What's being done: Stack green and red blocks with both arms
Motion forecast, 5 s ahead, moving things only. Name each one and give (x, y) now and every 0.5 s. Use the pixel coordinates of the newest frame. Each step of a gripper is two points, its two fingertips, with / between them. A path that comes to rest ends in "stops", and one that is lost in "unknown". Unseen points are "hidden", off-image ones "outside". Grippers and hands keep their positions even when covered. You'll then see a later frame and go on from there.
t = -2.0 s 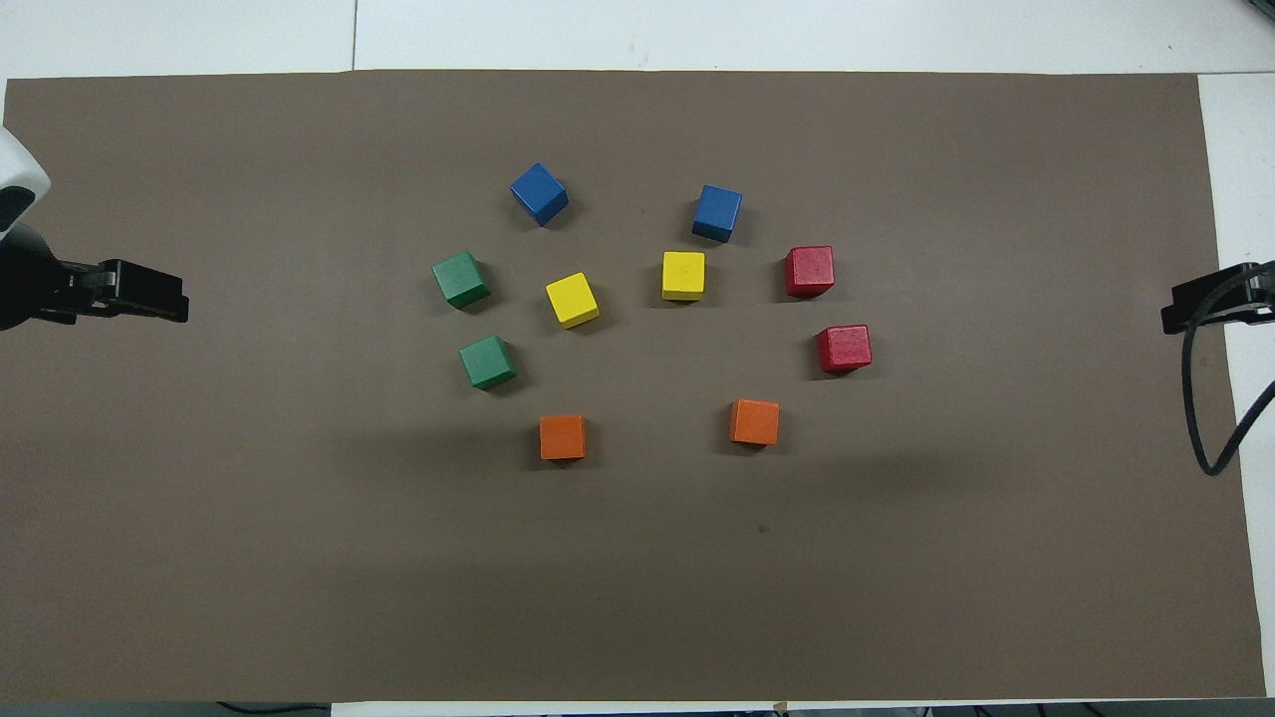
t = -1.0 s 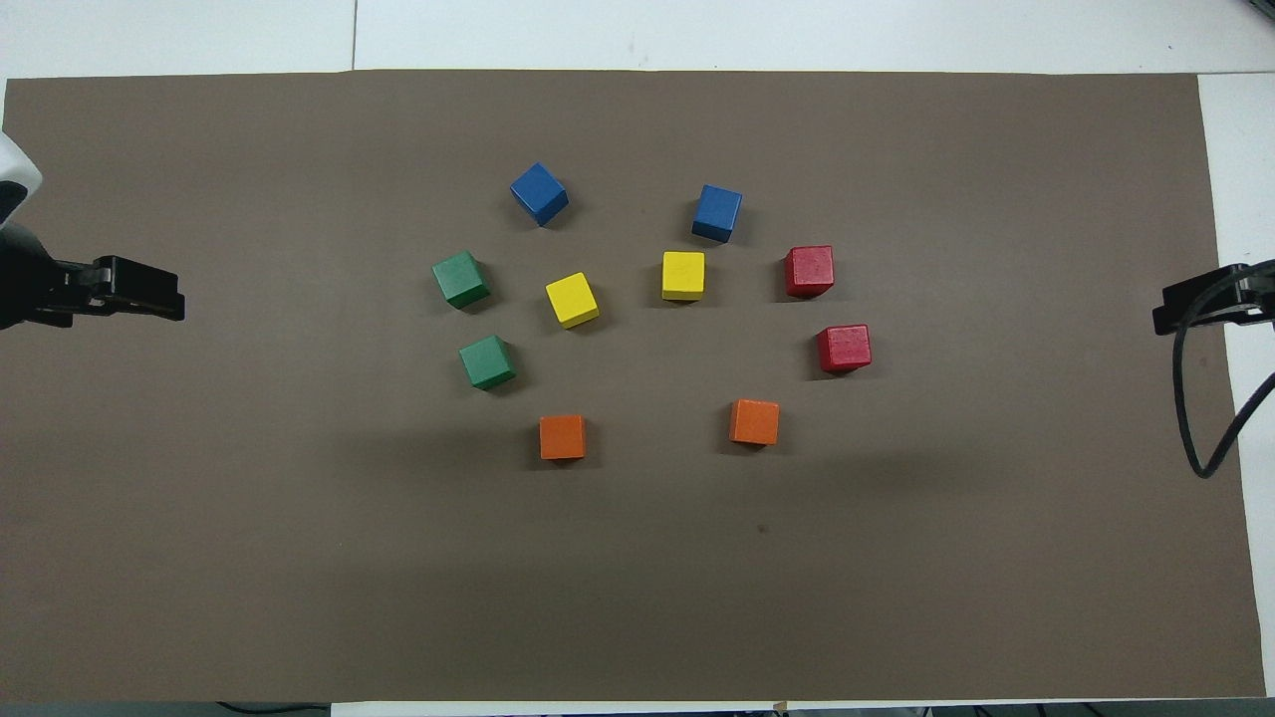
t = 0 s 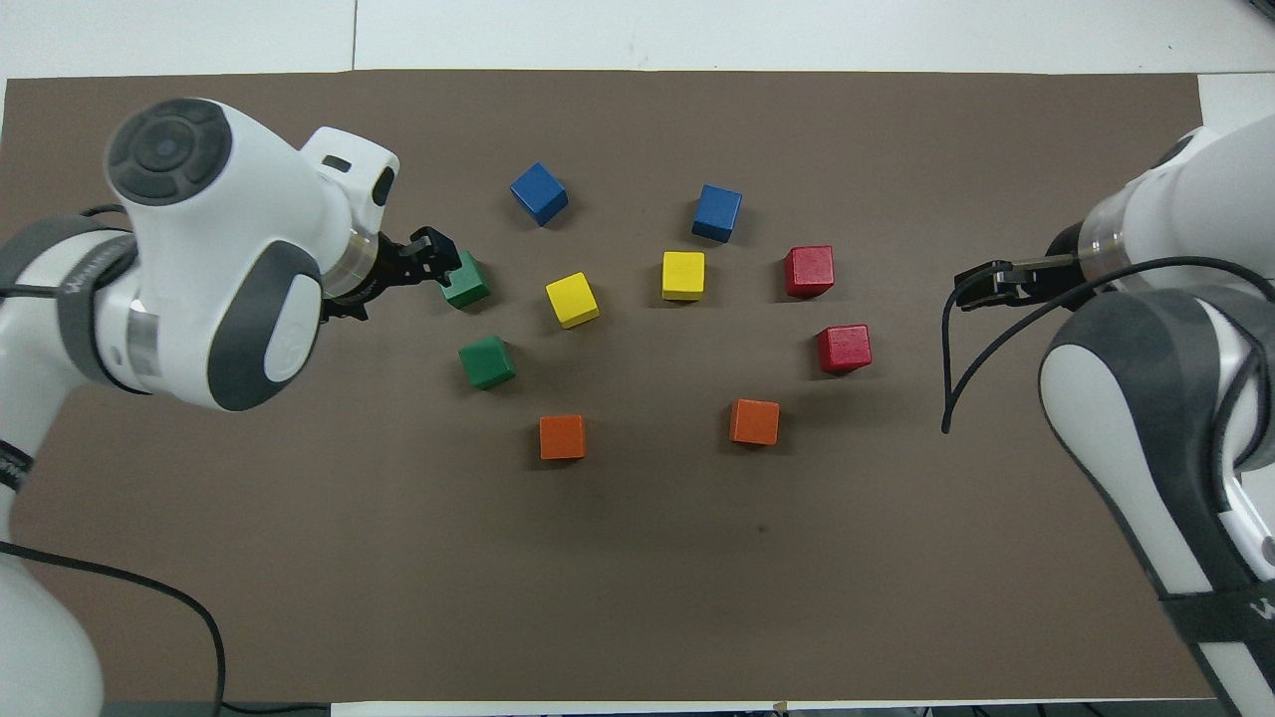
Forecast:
green block: (486, 363) (486, 363) (486, 363) (486, 363) (486, 363) (487, 364) (440, 352) (328, 323) (243, 303) (243, 292) (240, 302)
robot's left gripper: (460, 282)/(387, 315) (499, 320)/(433, 353) (504, 329)/(438, 360) (511, 337)/(447, 367) (511, 340)/(448, 370) (505, 348)/(460, 369) (470, 337)/(430, 351) (322, 314)/(278, 319) (260, 296)/(216, 299) (262, 282)/(219, 286) (255, 295)/(214, 297)
robot's right gripper: (1049, 296)/(959, 300) (962, 294)/(880, 295) (911, 287)/(834, 287) (882, 298)/(808, 298) (890, 325)/(818, 324) (894, 351)/(822, 350) (893, 357)/(822, 356) (886, 355)/(817, 355) (881, 354)/(812, 355) (881, 352)/(812, 356) (864, 354)/(824, 357)

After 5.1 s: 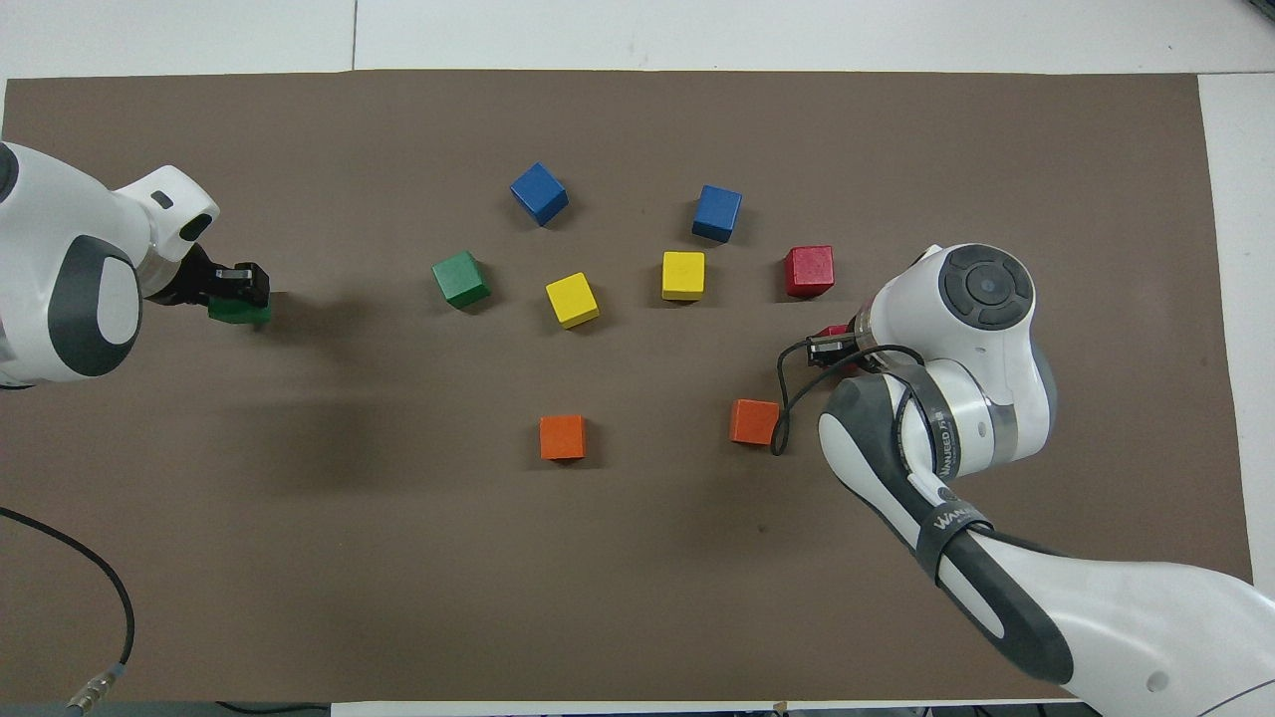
green block: (460, 279) (460, 279) (460, 279) (460, 279) (460, 279) (460, 279) (460, 279) (460, 279) (460, 279) (448, 281) (346, 279)
red block: (845, 349) (948, 291) (1030, 306) (1018, 323) stops
robot's left gripper: (255, 296)/(214, 299) (263, 305)/(223, 308) (265, 305)/(221, 308) (262, 257)/(188, 268) (396, 244)/(326, 271) (466, 252)/(403, 288) (474, 234)/(412, 270) (478, 243)/(415, 274) (486, 252)/(424, 282) (468, 270)/(431, 288) (338, 251)/(293, 262)
robot's right gripper: (866, 350)/(827, 352) (983, 300)/(942, 301) (1061, 312)/(1020, 314) (1040, 330)/(1000, 333) (1036, 335)/(997, 338) (1036, 336)/(995, 339) (1052, 305)/(980, 309) (973, 233)/(889, 241) (877, 232)/(801, 244) (860, 242)/(788, 255) (866, 251)/(795, 262)

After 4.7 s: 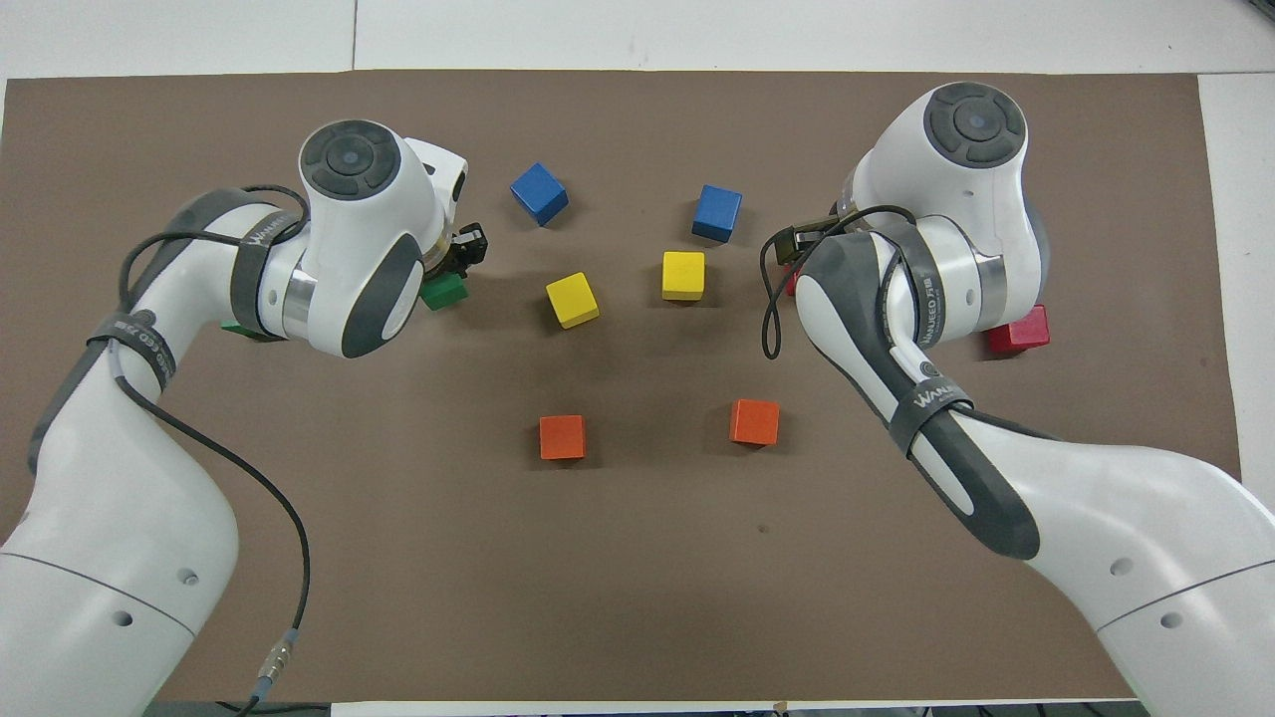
green block: (440, 283) (281, 277) (219, 286) (212, 297) (212, 300) (218, 300) stops
red block: (809, 271) hidden hidden hidden hidden hidden hidden (1028, 273) (1032, 291) (1034, 319) (1038, 319)
robot's left gripper: (445, 264)/(405, 279) (277, 255)/(231, 261) (244, 279)/(199, 278) (231, 289)/(188, 288) (234, 288)/(191, 291) (240, 289)/(197, 293) (245, 288)/(202, 291) (252, 283)/(178, 289) (195, 295)/(108, 301) (146, 336)/(46, 342) (156, 335)/(54, 341)
robot's right gripper: (867, 248)/(797, 259) (861, 253)/(792, 263) (852, 256)/(784, 266) (849, 261)/(781, 271) (846, 265)/(780, 275) (831, 270)/(790, 276) (854, 254)/(814, 256) (1006, 247)/(963, 249) (1049, 289)/(1005, 290) (1060, 316)/(1017, 316) (1061, 321)/(1018, 322)

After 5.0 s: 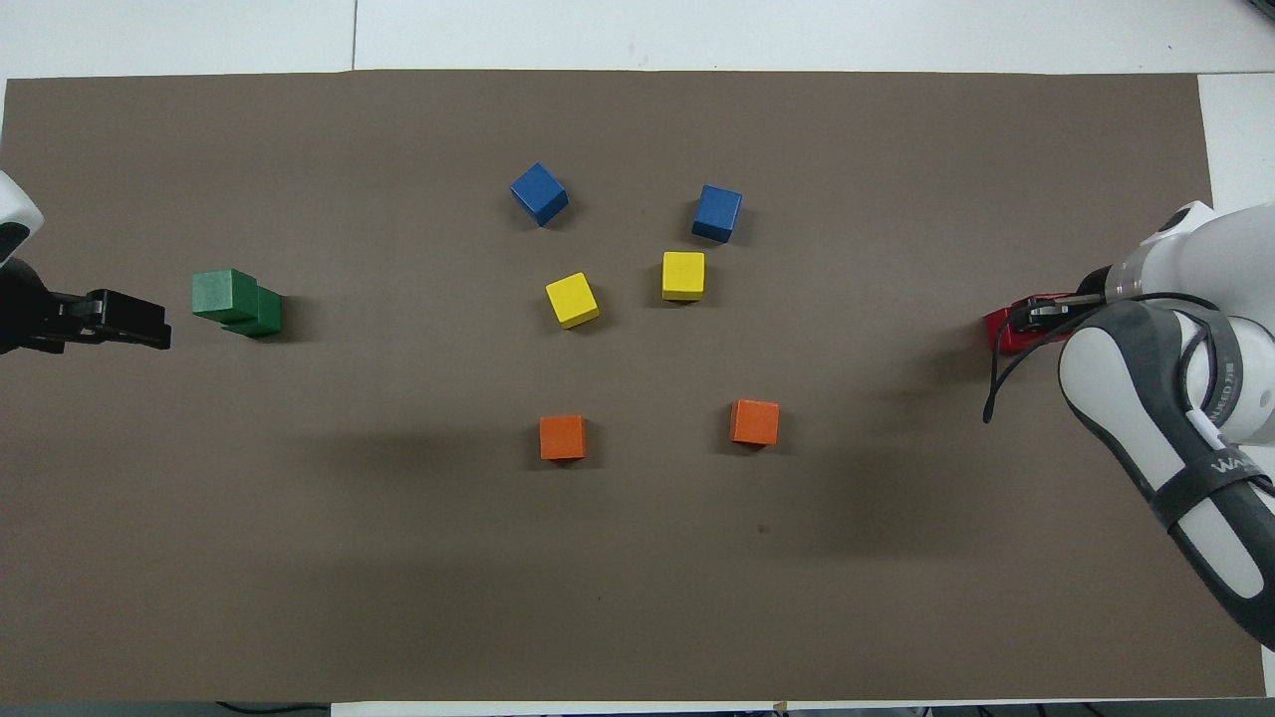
robot's left gripper: (158, 334)/(56, 339) (181, 319)/(80, 329) (193, 319)/(91, 328) (166, 323)/(62, 335) (174, 326)/(71, 338) (176, 328)/(74, 340) (182, 329)/(79, 340) stops
robot's right gripper: (1060, 321)/(1018, 322) (1058, 321)/(1016, 326) (1064, 324)/(1022, 328) (1064, 324)/(1022, 327) (1060, 324)/(1019, 327) (1059, 324)/(1018, 327) (1058, 325)/(1017, 328) (1057, 325)/(1016, 328) (1071, 323)/(1008, 328) (1079, 318)/(1007, 323) (1117, 280)/(1034, 285)

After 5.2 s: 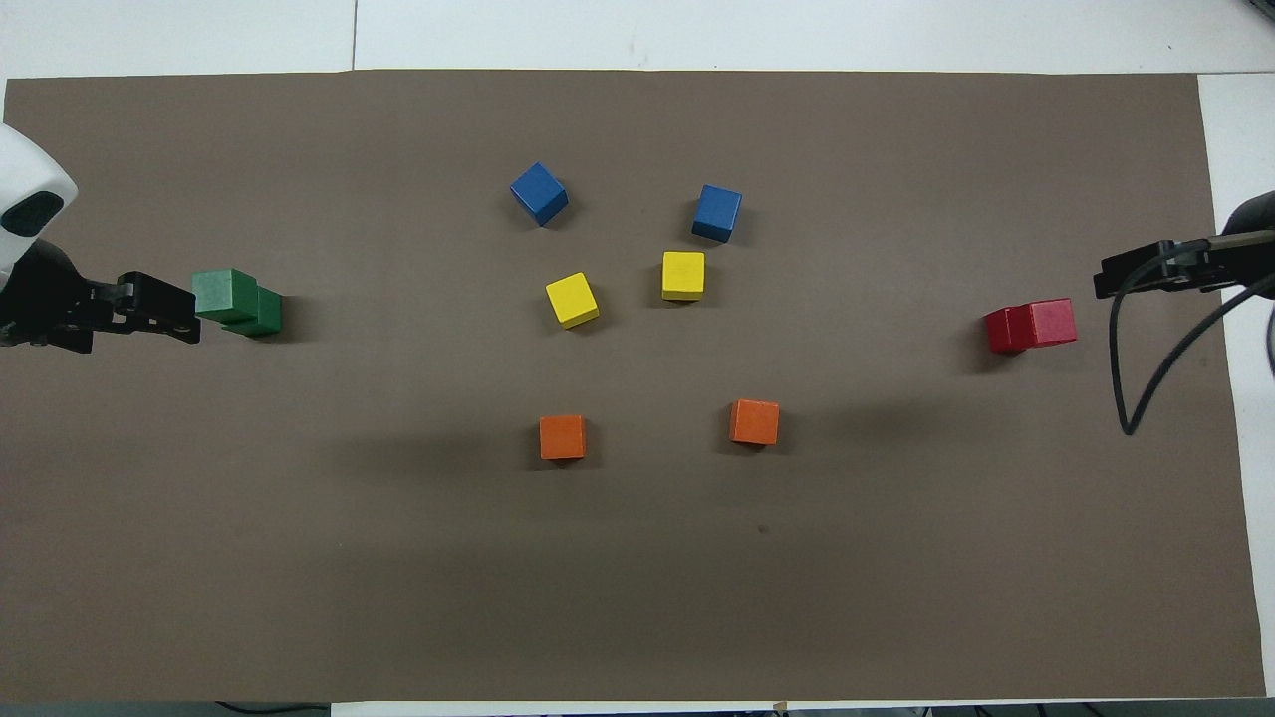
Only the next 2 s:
robot's right gripper: (1187, 279)/(1092, 285) (1263, 301)/(1153, 307) (1253, 313)/(1145, 321) (1269, 315)/(1157, 323) outside/(1172, 323)

